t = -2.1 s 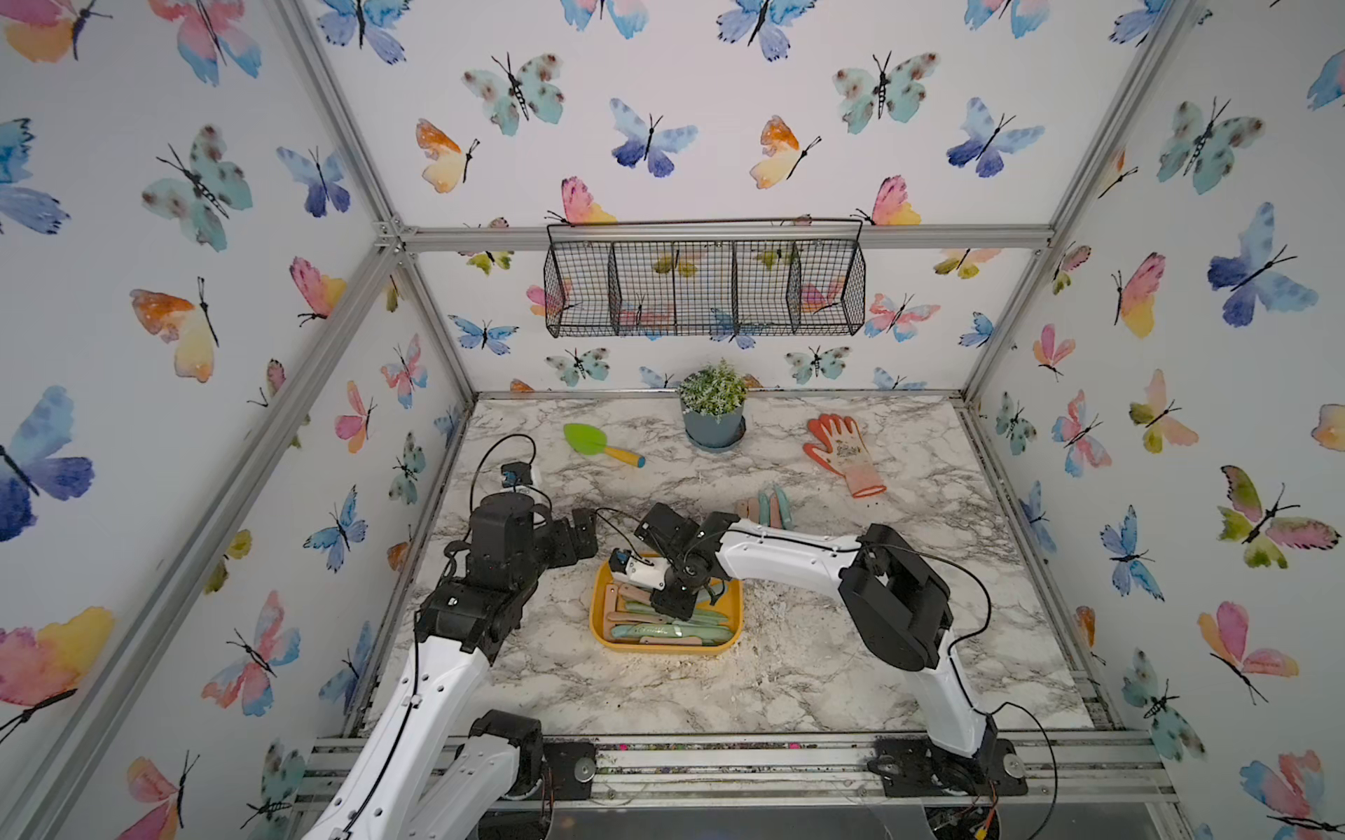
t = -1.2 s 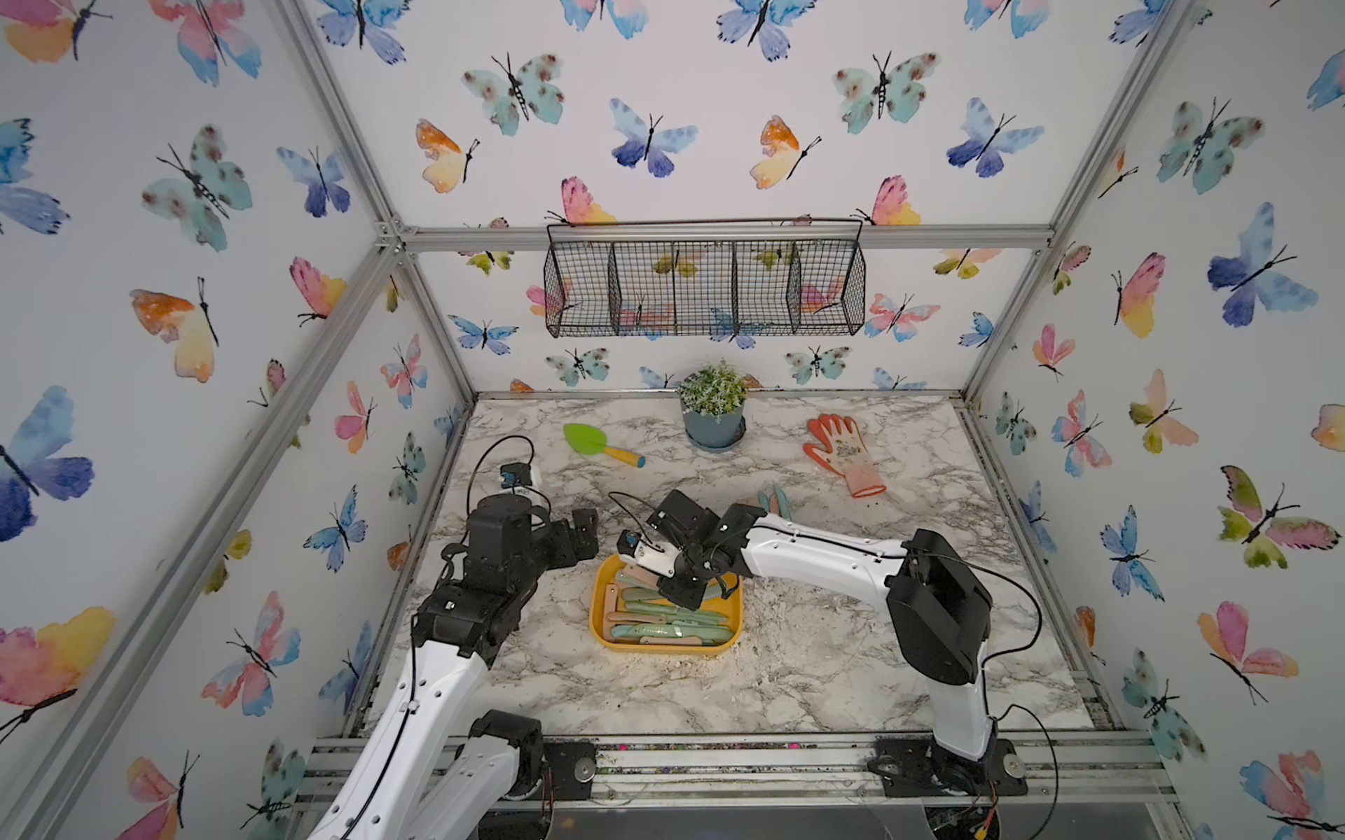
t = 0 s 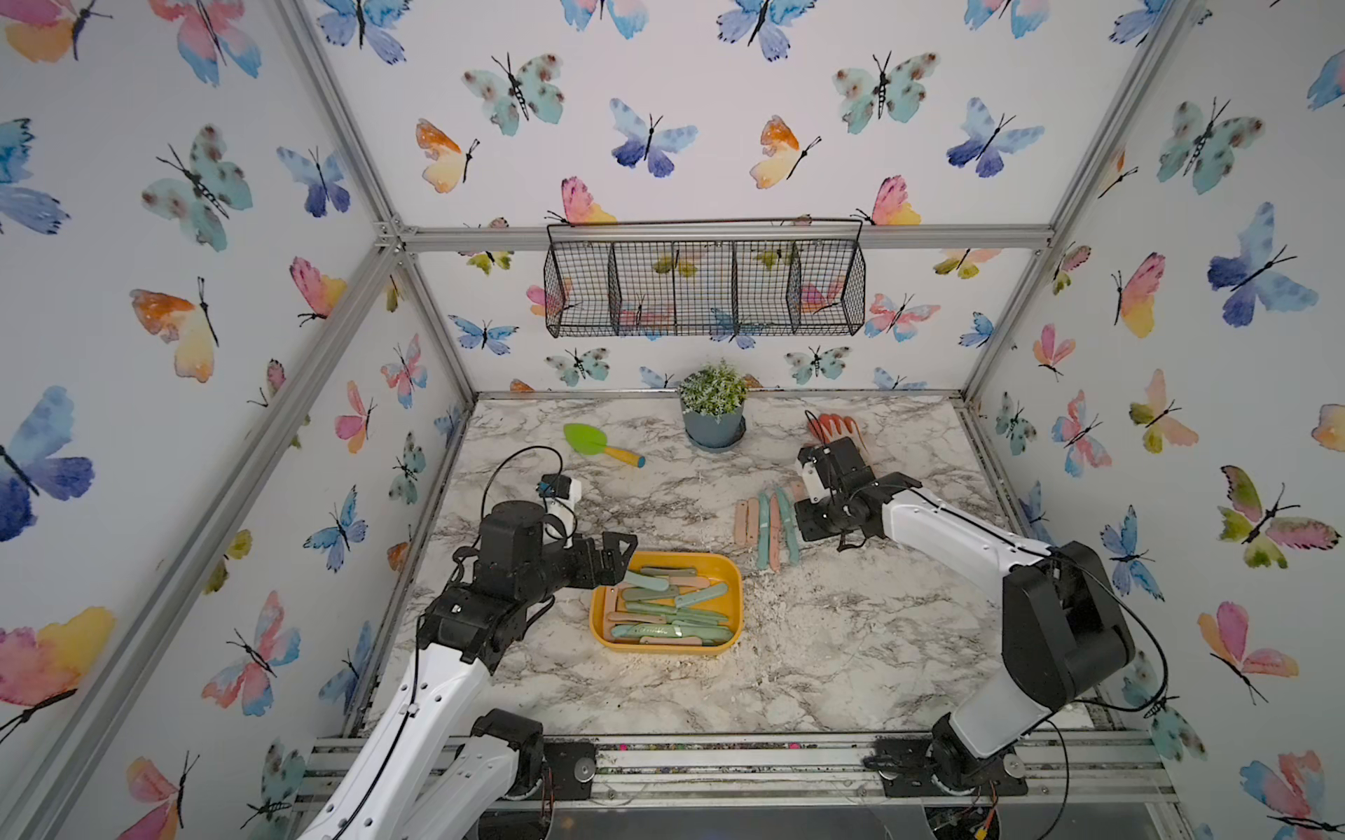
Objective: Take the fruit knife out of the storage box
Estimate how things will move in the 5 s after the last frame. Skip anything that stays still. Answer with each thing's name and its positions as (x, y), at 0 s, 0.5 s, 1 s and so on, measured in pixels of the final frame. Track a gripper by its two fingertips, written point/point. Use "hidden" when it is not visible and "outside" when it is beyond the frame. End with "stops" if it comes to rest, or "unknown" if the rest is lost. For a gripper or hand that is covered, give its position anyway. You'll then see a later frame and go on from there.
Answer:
robot's left gripper: (583, 538)/(635, 540) (575, 536)/(628, 536) (573, 535)/(626, 535) (572, 535)/(625, 534) (569, 534)/(622, 533) (569, 534)/(622, 533) (560, 531)/(614, 529) (545, 529)/(601, 523) (531, 530)/(588, 519) (518, 529)/(577, 515) (518, 528)/(577, 514)
robot's right gripper: (801, 520)/(811, 518) (805, 536)/(815, 535) (802, 544)/(812, 543) (799, 544)/(809, 543) (796, 545)/(809, 544) (797, 538)/(810, 538) (796, 507)/(811, 504) (739, 526)/(753, 511) (671, 588)/(680, 566) (648, 588)/(656, 567) (639, 595)/(648, 575)

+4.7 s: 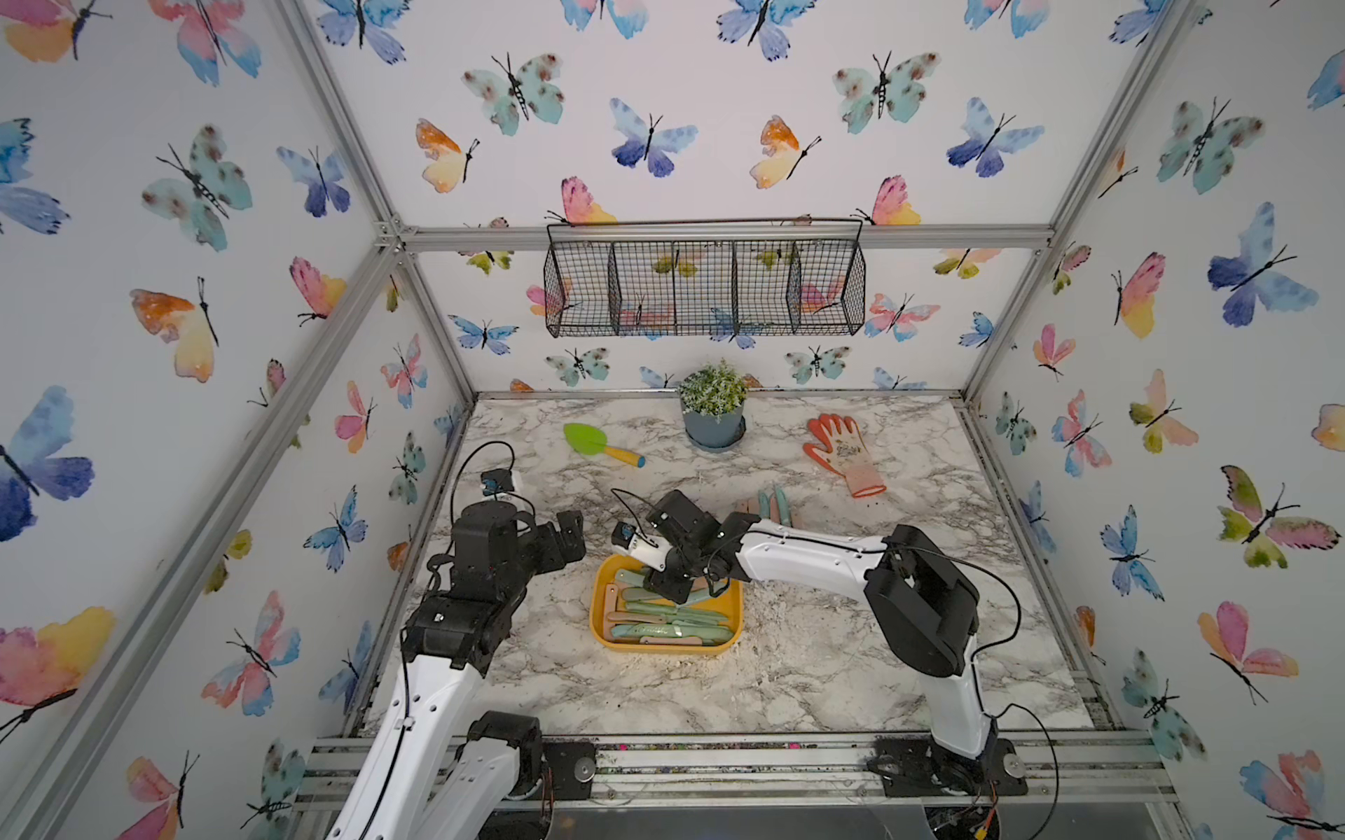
mint folding fruit knife: (643, 580) (643, 580) (643, 580) (641, 584) (639, 586) (639, 588) (642, 585) (648, 579) (667, 563) (776, 507) (817, 519)
robot's left gripper: (518, 529)/(577, 515) (518, 528)/(576, 514) (518, 528)/(576, 514) (517, 528)/(576, 514) (517, 528)/(576, 514) (517, 528)/(576, 514) (517, 528)/(576, 514) (517, 528)/(576, 514) (519, 528)/(578, 514) (547, 523)/(602, 516) (549, 523)/(603, 516)
robot's right gripper: (642, 587)/(651, 566) (635, 594)/(645, 573) (635, 595)/(644, 575) (631, 603)/(640, 583) (633, 601)/(641, 585) (636, 597)/(641, 587) (638, 595)/(641, 590) (639, 588)/(641, 584) (664, 571)/(666, 567) (778, 516)/(781, 514) (815, 529)/(819, 529)

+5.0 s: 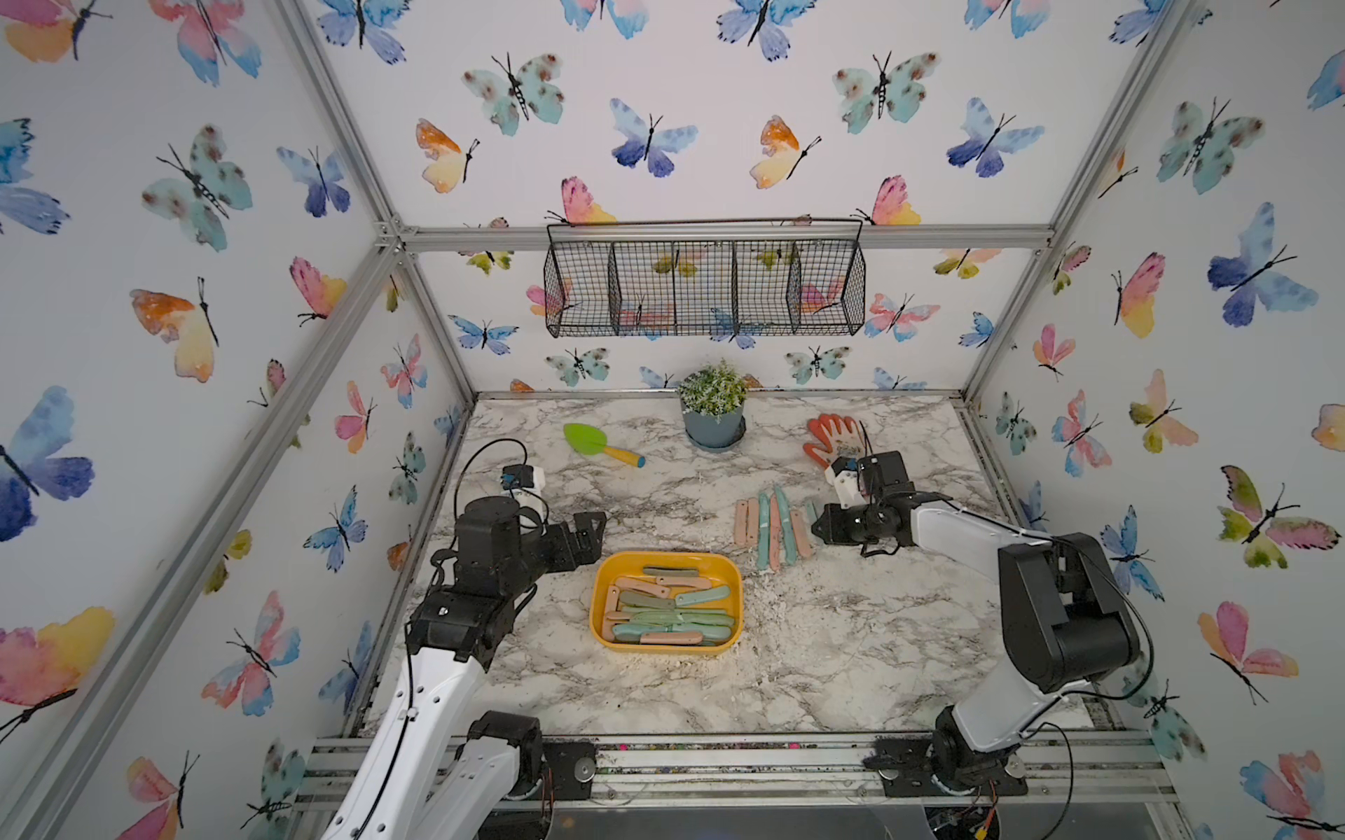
robot's left gripper: (549, 523)/(603, 516) (548, 523)/(603, 516) (548, 523)/(603, 516) (548, 523)/(602, 516) (546, 523)/(601, 516) (546, 523)/(601, 516) (545, 523)/(601, 515) (545, 522)/(600, 515) (544, 522)/(599, 515) (521, 524)/(579, 511) (517, 526)/(576, 512)
robot's right gripper: (815, 527)/(819, 528) (814, 534)/(817, 535) (811, 534)/(814, 535) (812, 533)/(816, 534) (810, 532)/(815, 533) (807, 530)/(817, 533) (806, 527)/(820, 531) (809, 525)/(836, 532) (821, 489)/(849, 489) (739, 527)/(761, 502) (669, 596)/(680, 566)

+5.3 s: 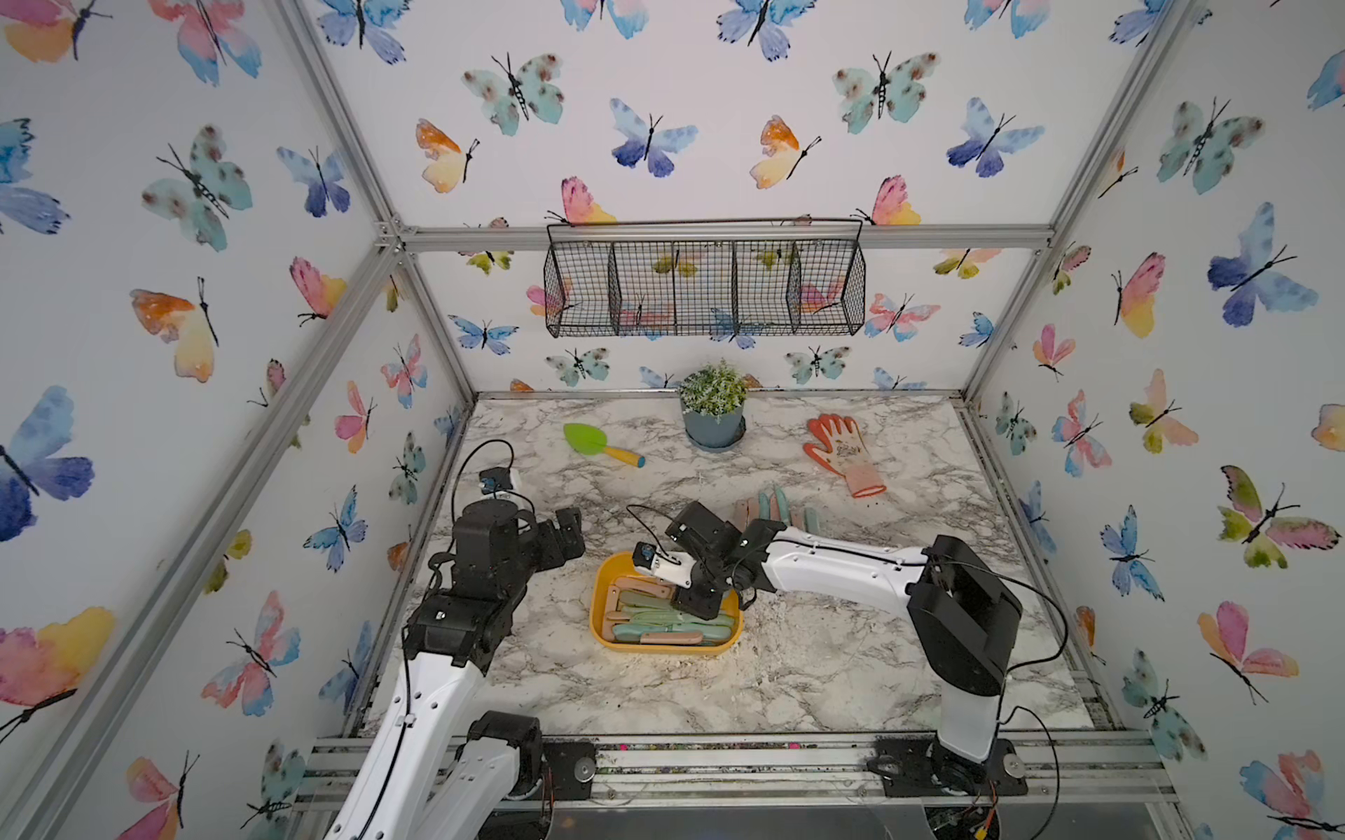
teal folding fruit knife: hidden hidden hidden hidden (711, 601) (712, 601) (712, 601) (709, 594) hidden (752, 527) (813, 510)
robot's left gripper: (516, 527)/(575, 512) (517, 527)/(575, 512) (517, 527)/(575, 512) (516, 527)/(575, 512) (516, 527)/(575, 512) (516, 527)/(575, 512) (516, 527)/(575, 512) (516, 527)/(575, 512) (526, 526)/(583, 513) (550, 523)/(604, 517) (560, 524)/(613, 519)
robot's right gripper: (675, 605)/(684, 576) (689, 603)/(697, 577) (695, 604)/(702, 580) (697, 601)/(702, 584) (696, 610)/(701, 592) (696, 609)/(700, 595) (696, 607)/(699, 595) (692, 597)/(695, 586) (683, 579)/(687, 568) (717, 530)/(725, 522) (798, 502)/(808, 499)

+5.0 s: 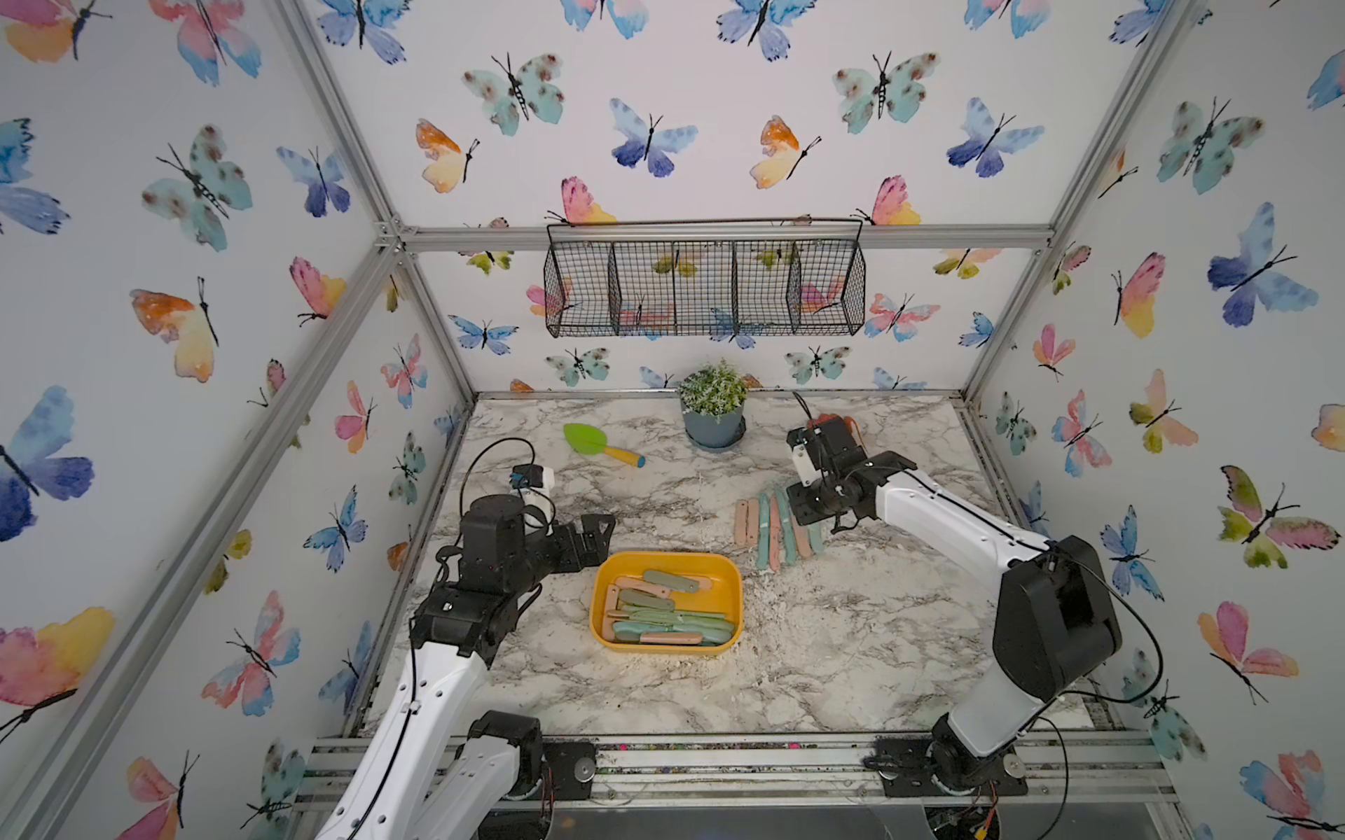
teal folding fruit knife: (813, 510) (838, 519) (831, 528) stops
robot's left gripper: (560, 524)/(613, 519) (565, 524)/(617, 520) (565, 524)/(617, 521) (565, 524)/(617, 521) (565, 524)/(617, 521) (565, 524)/(617, 521) (563, 524)/(616, 520) (538, 524)/(595, 515) (521, 530)/(580, 517) stops
robot's right gripper: (798, 502)/(808, 499) (830, 515)/(840, 514) (822, 528)/(832, 527) (821, 527)/(832, 527) (822, 530)/(834, 530) (821, 530)/(835, 530) (823, 510)/(842, 511) (812, 488)/(833, 482) (704, 559)/(718, 534) (672, 604)/(681, 579) (675, 593)/(685, 571)

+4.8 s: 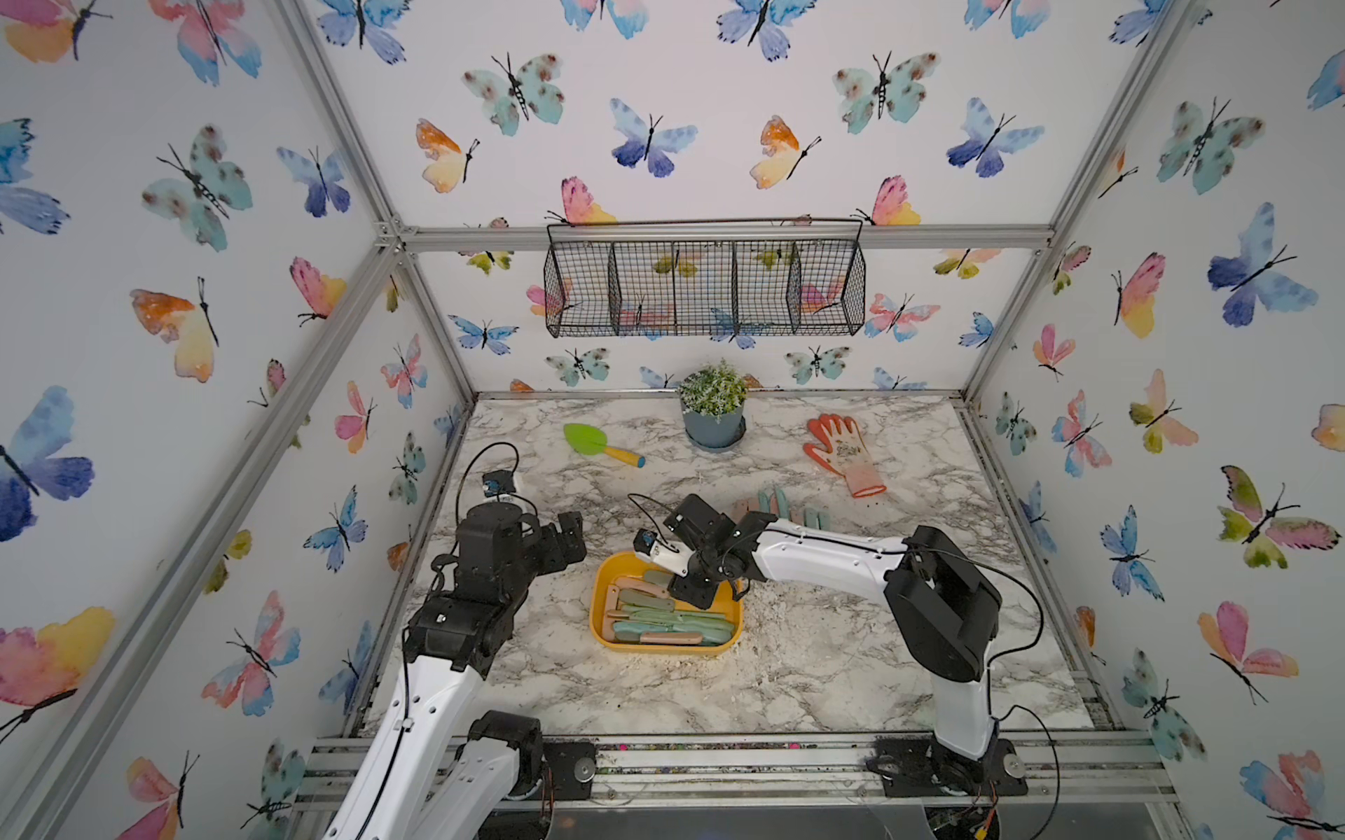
green folding fruit knife: (670, 580) (670, 580) (670, 580) (670, 580) (671, 579) (673, 574) (685, 564) (737, 536) (824, 510) (849, 519) (842, 528)
robot's left gripper: (518, 530)/(578, 516) (519, 530)/(578, 516) (519, 530)/(578, 516) (519, 530)/(578, 516) (519, 530)/(578, 516) (519, 529)/(578, 516) (520, 529)/(579, 516) (543, 525)/(599, 517) (567, 524)/(619, 521) (592, 533)/(643, 535) (586, 533)/(638, 534)
robot's right gripper: (671, 594)/(681, 571) (678, 594)/(688, 572) (676, 591)/(686, 571) (679, 588)/(686, 573) (678, 588)/(685, 576) (679, 582)/(685, 570) (681, 573)/(688, 561) (731, 538)/(741, 530) (831, 522)/(843, 521) (845, 534)/(856, 535) (839, 543)/(851, 544)

